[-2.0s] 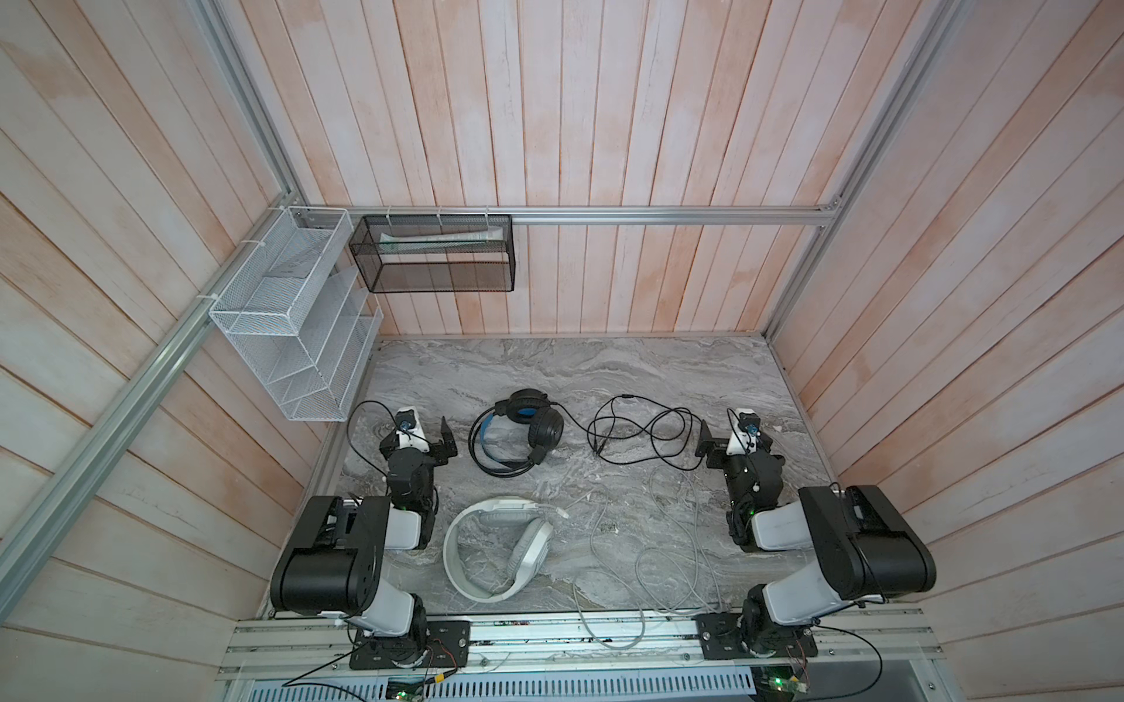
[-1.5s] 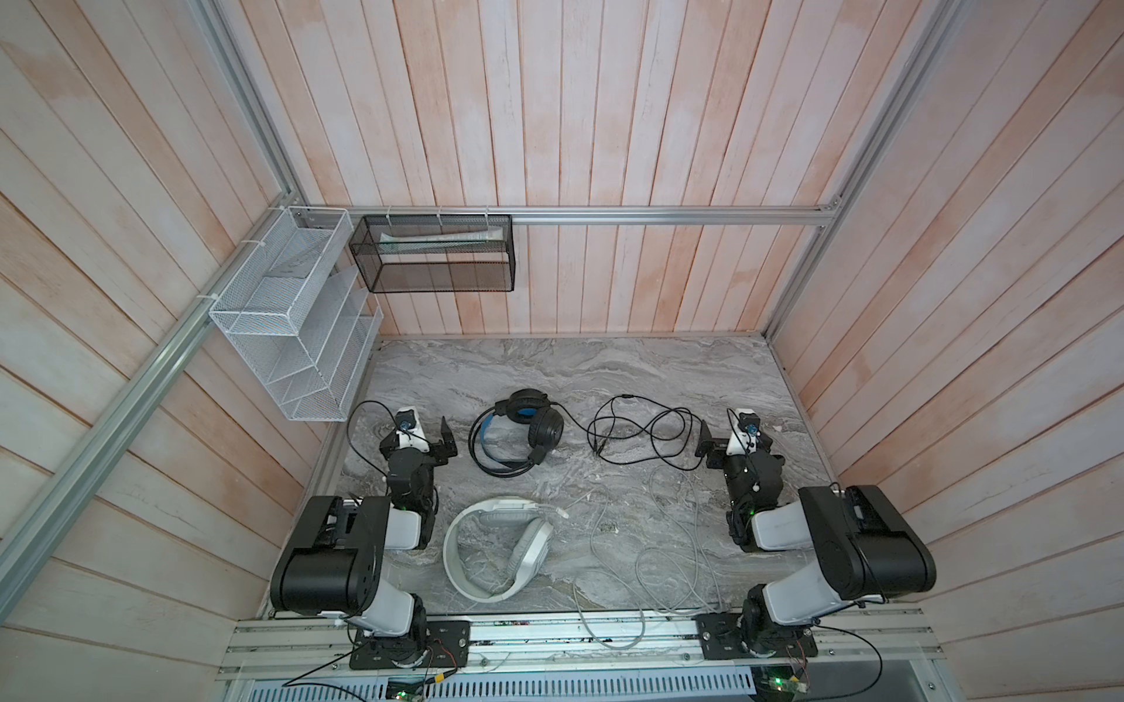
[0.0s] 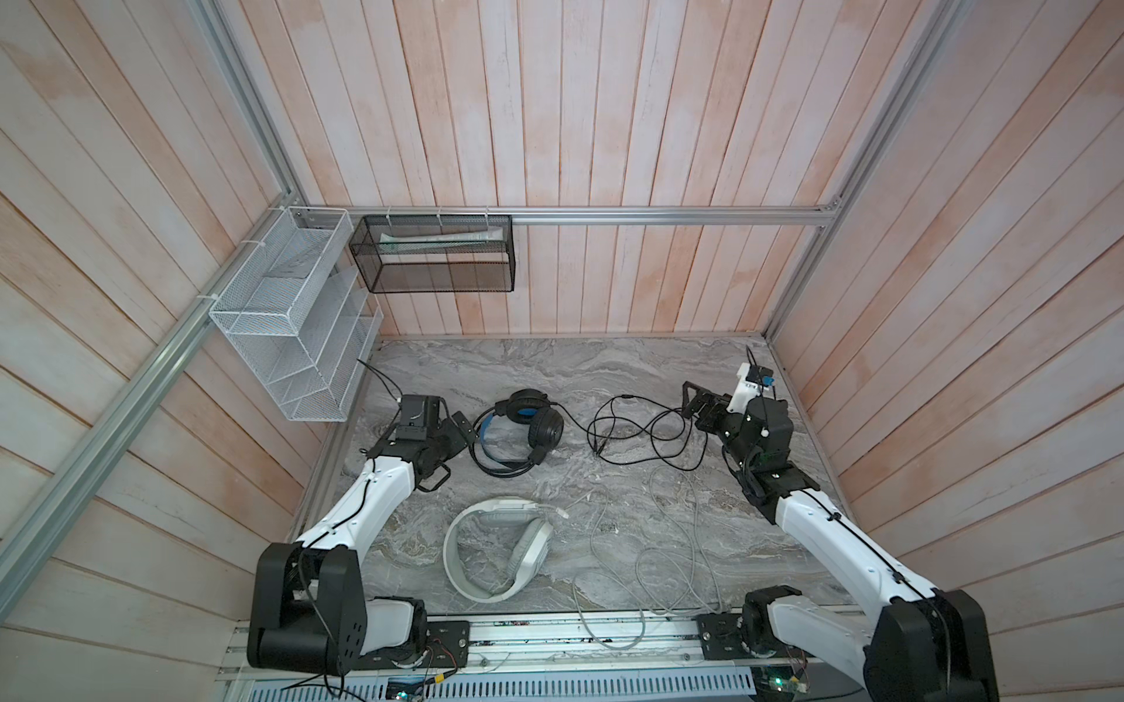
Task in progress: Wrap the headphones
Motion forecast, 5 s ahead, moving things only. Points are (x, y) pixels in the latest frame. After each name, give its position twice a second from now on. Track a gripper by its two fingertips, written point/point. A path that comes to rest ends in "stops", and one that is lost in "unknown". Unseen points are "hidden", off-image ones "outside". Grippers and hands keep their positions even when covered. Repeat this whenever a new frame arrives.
black and blue headphones: (516, 432) (516, 432) (516, 431) (516, 430) (509, 393) (506, 336) (504, 326) (494, 345) (520, 395) (555, 453) (558, 463)
black headphone cable: (636, 430) (636, 430) (636, 430) (636, 430) (634, 428) (615, 433) (597, 437) (597, 438) (605, 442) stops
left gripper: (457, 412)/(478, 441) (479, 428)/(495, 451) (480, 436)/(492, 452) (478, 442)/(485, 448) (464, 397)/(471, 404) (433, 354)/(440, 363) (416, 347)/(423, 356) (415, 358)/(422, 367) (452, 400)/(458, 408) (499, 449)/(504, 458) (500, 456)/(505, 465)
right gripper: (678, 411)/(687, 383) (658, 431)/(661, 398) (651, 436)/(654, 403) (648, 437)/(650, 405) (643, 442)/(632, 405) (614, 414)/(638, 385) (567, 421)/(588, 391) (583, 415)/(590, 406) (585, 398)/(589, 393) (583, 377)/(588, 374) (569, 377)/(574, 372)

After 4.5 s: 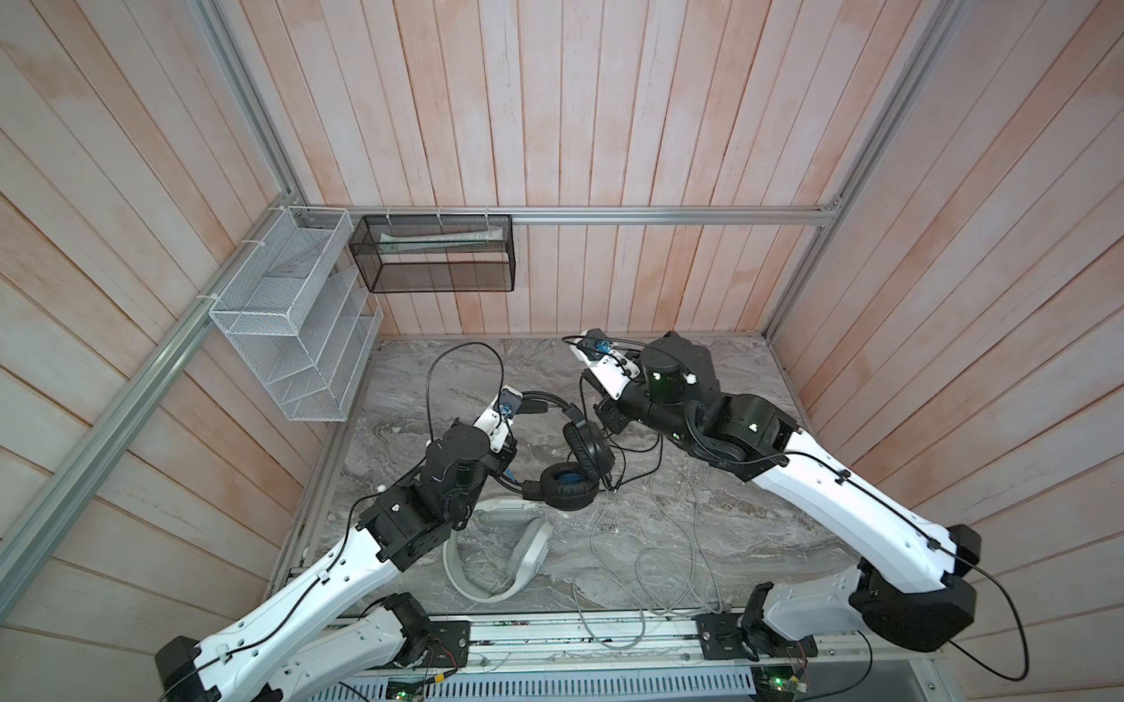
black and blue headphones: (555, 453) (558, 463) (562, 473) (565, 478) (567, 471) (567, 447) (569, 410) (568, 384) (552, 362) (518, 332) (518, 353)
black headphone cable: (615, 446) (611, 444) (607, 442) (606, 440) (610, 436) (613, 434) (608, 440) (602, 439) (590, 434) (571, 430) (559, 439)
left gripper: (499, 449)/(504, 458) (500, 456)/(505, 465) (501, 463)/(507, 472) (500, 465)/(505, 473) (493, 457)/(498, 466) (484, 435)/(489, 446) (479, 399)/(484, 411) (476, 377)/(481, 389) (467, 365)/(472, 376) (444, 351)/(450, 360) (462, 363)/(467, 372)
right gripper: (583, 377)/(588, 374) (569, 377)/(574, 372) (555, 376)/(560, 371) (549, 373)/(554, 368) (566, 367)/(570, 362) (590, 383)/(594, 377) (605, 432)/(607, 425) (596, 456)/(599, 449) (570, 459)/(574, 453) (546, 462)/(550, 456) (536, 486)/(539, 481)

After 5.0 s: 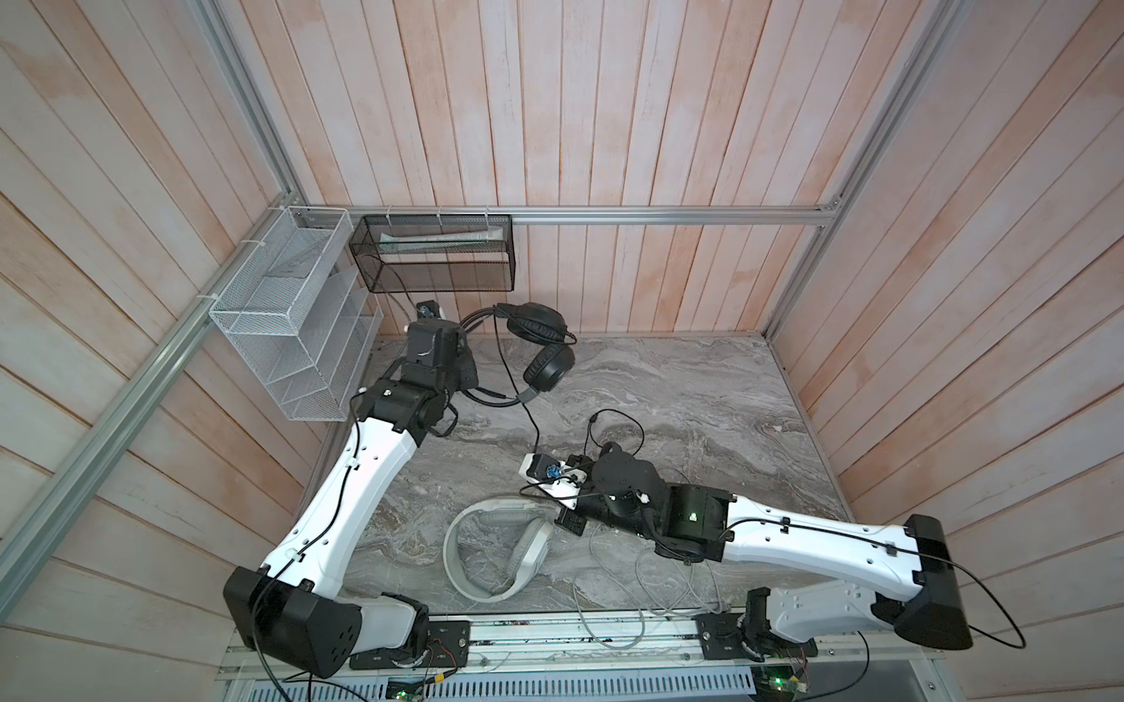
black and blue headphones: (518, 353) (523, 366) (528, 379) (533, 411) (530, 442) (504, 422) (531, 446) (552, 460) (551, 481) (555, 479) (571, 465)
black headphone cable: (559, 439) (556, 445) (553, 450) (556, 458) (559, 465) (545, 465) (560, 468) (572, 467) (580, 465) (585, 449) (588, 435)
left gripper: (462, 363)/(467, 372) (468, 374)/(474, 383) (475, 385)/(480, 394) (480, 414)/(485, 423) (477, 446)/(482, 454) (445, 435)/(452, 443) (474, 449)/(480, 457) (493, 465)/(498, 474) (494, 480)/(499, 489) (486, 481)/(492, 490) (500, 466)/(506, 474)
right gripper: (536, 486)/(539, 481) (531, 495)/(534, 490) (525, 504)/(529, 498) (529, 495)/(532, 490) (535, 482)/(538, 477) (531, 499)/(535, 493) (530, 498)/(534, 492) (546, 450)/(549, 445) (557, 402)/(560, 397) (555, 362)/(560, 356) (557, 339)/(563, 333)

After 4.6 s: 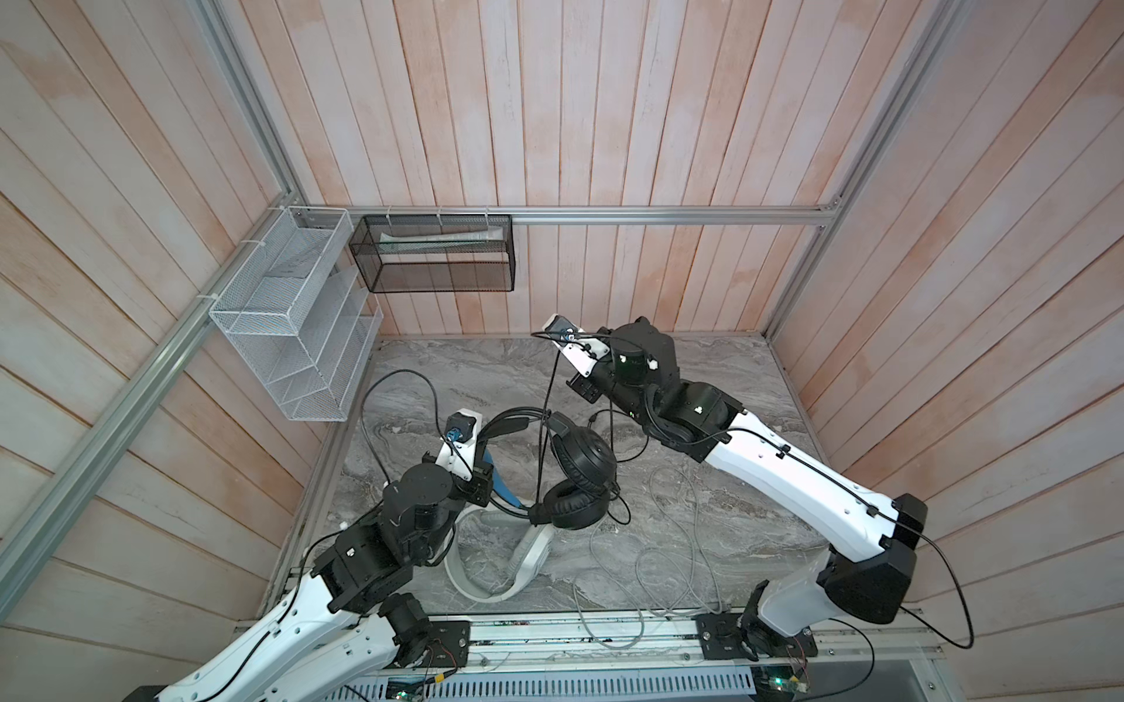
black and blue headphones: (555, 472) (575, 463) (573, 453) (555, 441) (538, 429) (527, 428) (516, 423) (513, 419) (504, 417) (525, 443) (546, 474)
black headphone cable: (587, 442) (588, 433) (587, 429) (579, 432) (567, 437) (552, 444) (536, 453) (529, 455) (525, 455) (549, 454) (562, 446)
left gripper: (481, 476)/(486, 484) (505, 463)/(510, 472) (507, 453)/(512, 462) (493, 444)/(498, 453) (477, 436)/(483, 445) (473, 435)/(478, 444) (467, 430)/(472, 439) (466, 425)/(471, 434) (455, 431)/(461, 440) (477, 449)/(482, 458) (486, 472)/(492, 481)
right gripper: (559, 353)/(564, 347) (557, 335)/(563, 330) (554, 337)/(559, 331) (543, 354)/(547, 349) (527, 376)/(530, 370) (510, 414)/(513, 407) (499, 442)/(501, 435) (491, 462)/(493, 455) (471, 473)/(473, 466) (489, 425)/(490, 418) (520, 369)/(523, 363)

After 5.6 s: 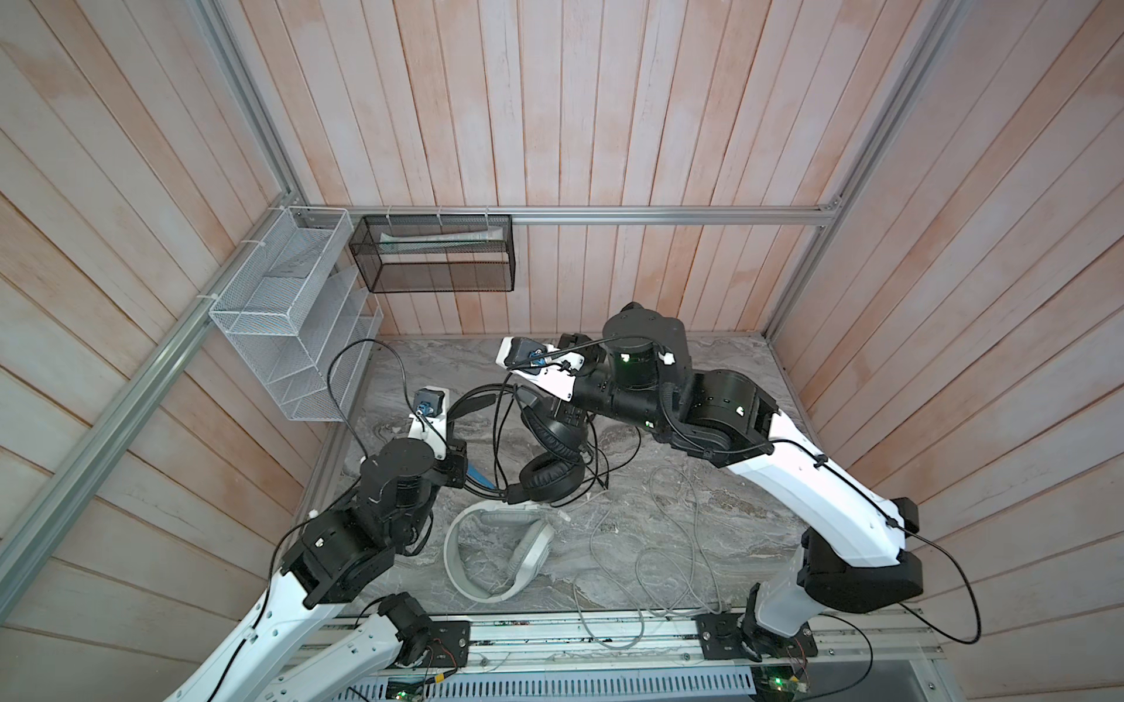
black and blue headphones: (523, 448) (528, 461) (529, 461) (534, 443) (546, 389) (551, 352) (550, 338) (529, 325) (512, 327) (538, 394) (550, 435)
black headphone cable: (553, 442) (560, 433) (562, 428) (562, 426) (567, 421) (566, 415) (558, 410) (540, 402) (525, 400) (537, 426) (547, 446)
left gripper: (457, 458)/(462, 469) (455, 466)/(461, 476) (453, 467)/(458, 477) (455, 449)/(460, 459) (463, 401)/(468, 413) (468, 370)/(473, 383) (469, 359)/(474, 371) (455, 349)/(461, 360) (451, 350)/(457, 358) (496, 396)/(501, 403) (501, 433)/(506, 441)
right gripper: (511, 374)/(515, 369) (535, 339)/(540, 334) (549, 329)/(554, 323) (554, 342)/(560, 336) (553, 371)/(560, 358) (546, 401)/(556, 386) (537, 431)/(548, 417) (535, 457)/(542, 448) (535, 477)/(539, 471) (545, 466)/(549, 461) (551, 431)/(555, 426)

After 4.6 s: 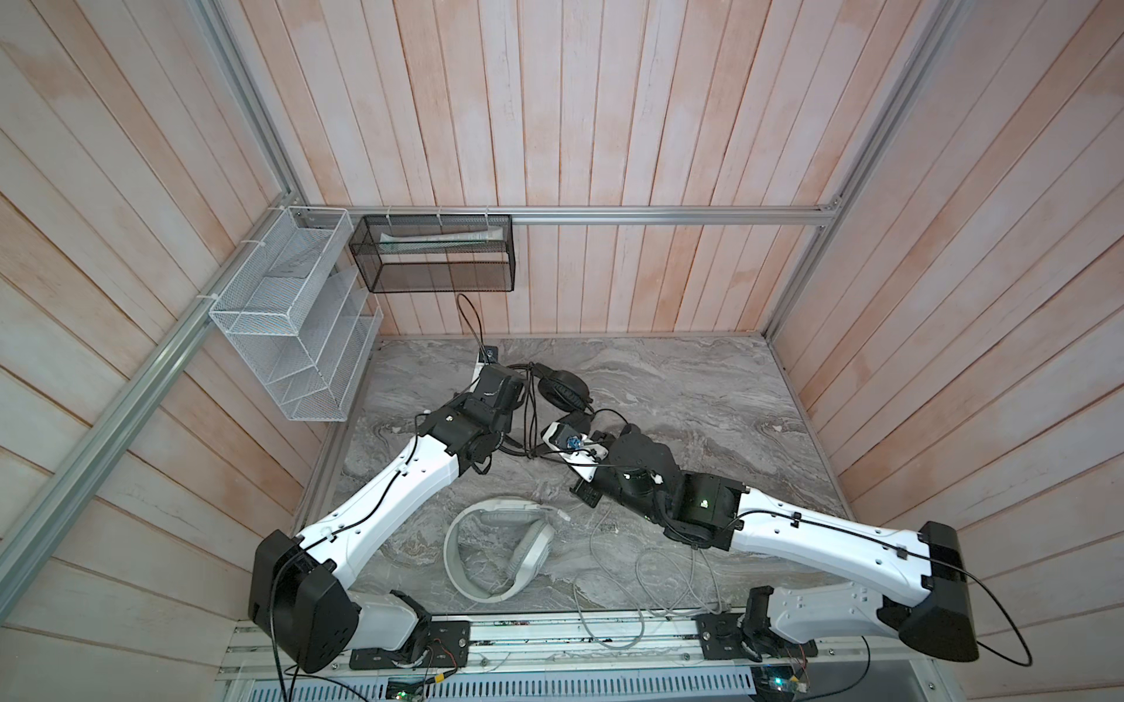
black and blue headphones: (546, 411) (551, 441) (558, 459) (571, 461) (575, 447) (583, 411) (582, 381) (573, 364) (545, 337) (511, 314) (541, 365)
black headphone cable: (543, 433) (548, 449) (563, 445) (570, 440) (571, 431) (579, 412) (580, 395) (574, 385) (556, 376) (527, 380) (541, 404)
left gripper: (502, 412)/(508, 419) (501, 439)/(506, 446) (503, 454)/(509, 462) (511, 457)/(516, 465) (508, 445)/(513, 454) (502, 413)/(508, 424) (501, 387)/(506, 398) (492, 371)/(498, 383) (470, 351)/(476, 361) (451, 333)/(458, 342) (494, 372)/(499, 379)
right gripper: (550, 458)/(553, 453) (551, 425)/(555, 419) (568, 385)/(573, 379) (566, 370)/(571, 364) (572, 373)/(577, 368) (601, 385)/(606, 380) (605, 414)/(609, 409) (593, 428)/(597, 421) (577, 421)/(582, 415) (557, 459)/(562, 454) (548, 442)/(551, 437)

